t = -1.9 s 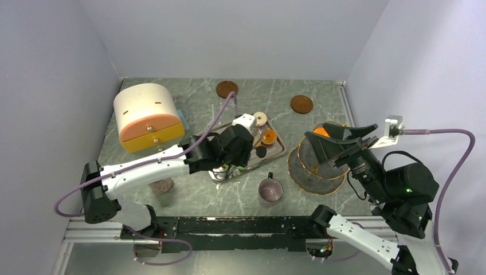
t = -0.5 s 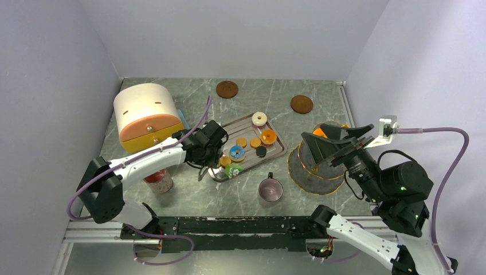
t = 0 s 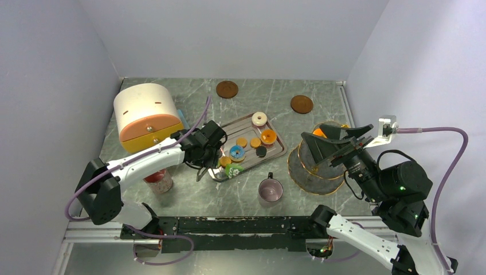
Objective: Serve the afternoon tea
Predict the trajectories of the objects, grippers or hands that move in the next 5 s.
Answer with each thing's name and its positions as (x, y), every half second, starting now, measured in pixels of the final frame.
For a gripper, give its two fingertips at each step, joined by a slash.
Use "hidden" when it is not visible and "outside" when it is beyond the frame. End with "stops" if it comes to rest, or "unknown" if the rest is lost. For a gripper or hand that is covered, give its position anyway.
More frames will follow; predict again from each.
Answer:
metal tongs: (211, 162) (210, 163) (210, 163) (210, 163) (214, 159) (229, 147) (263, 128) (289, 131) (301, 136) (307, 135) (309, 137)
small brown pastry: hidden hidden hidden hidden hidden (244, 131) (281, 111) (311, 114) (325, 119) (329, 120) (330, 123)
robot's left gripper: (202, 164)/(214, 166) (203, 165)/(213, 167) (203, 165)/(213, 167) (204, 165)/(213, 167) (209, 163)/(216, 164) (225, 149)/(232, 150) (261, 133)/(268, 135) (291, 137)/(296, 140) (298, 143)/(303, 146) (304, 142)/(309, 145) (306, 144)/(312, 147)

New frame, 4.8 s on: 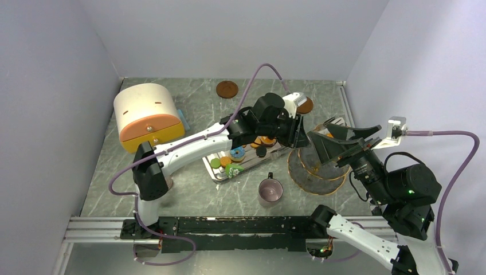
metal tongs: (308, 137) (309, 137) (309, 137) (309, 137) (304, 134) (289, 128) (255, 140) (231, 156) (227, 162) stops
robot's left gripper: (306, 144)/(311, 147) (305, 144)/(312, 148) (305, 144)/(312, 148) (305, 144)/(313, 148) (305, 140)/(313, 144) (289, 130)/(297, 134) (250, 142)/(258, 146) (224, 160)/(234, 164) (218, 163)/(230, 168) (220, 164)/(232, 170) (221, 163)/(234, 170)
robot's right gripper: (310, 130)/(327, 123) (309, 130)/(327, 123) (310, 130)/(327, 123) (310, 130)/(327, 123) (310, 130)/(327, 123) (310, 130)/(327, 123) (298, 133)/(318, 126) (287, 137)/(308, 131) stops

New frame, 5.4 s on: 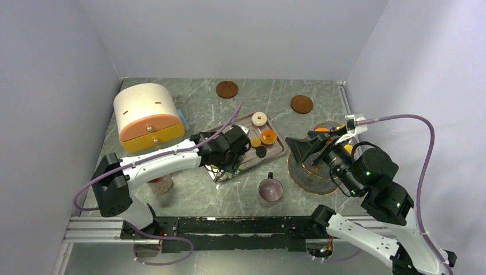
metal tongs: (227, 163) (227, 163) (228, 163) (229, 160) (231, 153) (250, 150) (272, 150) (284, 155) (293, 156) (299, 153) (301, 154)
blue donut: hidden hidden hidden hidden (246, 137) (267, 136) (294, 137) (307, 141) hidden hidden hidden
robot's left gripper: (221, 162)/(234, 169) (222, 163)/(235, 170) (221, 165)/(233, 171) (222, 164)/(231, 169) (223, 156)/(232, 161) (244, 151)/(252, 155) (267, 154)/(274, 159) (280, 158)/(287, 164) (288, 157)/(295, 162) (292, 154)/(301, 160) (291, 153)/(302, 162)

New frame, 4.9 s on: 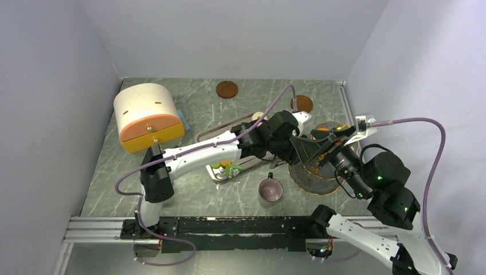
metal tongs: (301, 153) (301, 154) (298, 151) (284, 152) (254, 155) (214, 160) (207, 169) (209, 176) (208, 178) stops
robot's left gripper: (292, 153)/(303, 161) (291, 154)/(301, 162) (287, 151)/(298, 158) (276, 150)/(286, 157) (245, 155)/(256, 160) (203, 163)/(215, 165) (198, 172)/(209, 175) (202, 175)/(213, 177) (202, 177)/(213, 180) (203, 177)/(213, 180) (206, 177)/(216, 179)
robot's right gripper: (292, 135)/(311, 129) (293, 136)/(312, 129) (293, 136)/(312, 129) (292, 135)/(312, 129) (290, 135)/(310, 128) (284, 135)/(304, 129) stops

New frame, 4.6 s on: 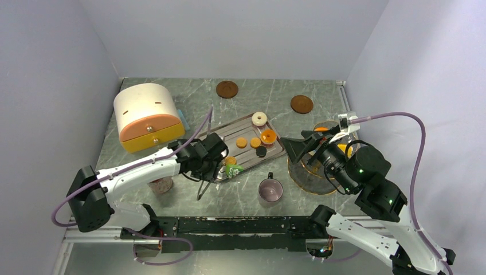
metal tongs: (210, 180) (210, 180) (211, 178) (214, 166) (229, 158) (255, 158) (281, 164) (291, 167) (293, 168) (291, 166) (278, 163)
round green cookie: hidden hidden hidden (224, 158) (245, 149) (275, 150) (303, 158) (312, 163) stops
robot's left gripper: (204, 178)/(214, 181) (206, 176)/(216, 179) (206, 178)/(215, 180) (208, 169)/(216, 171) (219, 157)/(226, 159) (258, 159)/(265, 162) (278, 166)/(284, 169) (286, 165)/(292, 170) (286, 166)/(295, 173) (285, 164)/(293, 169) (272, 163)/(280, 169)

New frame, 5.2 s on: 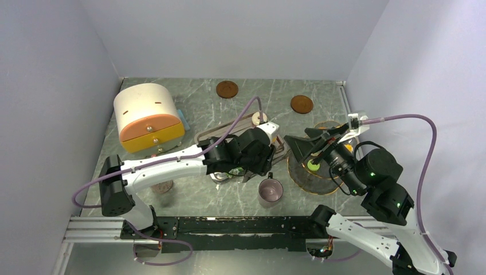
metal tongs: (270, 163) (242, 159) (237, 157) (232, 156) (232, 155) (232, 154) (237, 148) (245, 151) (262, 161) (280, 169) (296, 173)
round golden biscuit: hidden hidden hidden hidden hidden hidden (250, 137) (263, 140) (284, 150) (305, 159) (321, 164)
robot's left gripper: (263, 163)/(271, 168) (236, 160)/(245, 164) (224, 155)/(234, 159) (225, 156)/(235, 160) (228, 155)/(237, 159) (228, 154)/(235, 157) (230, 149)/(237, 152) (240, 154)/(246, 157) (260, 163)/(266, 167) (275, 169)/(281, 173) (289, 173)/(295, 178)

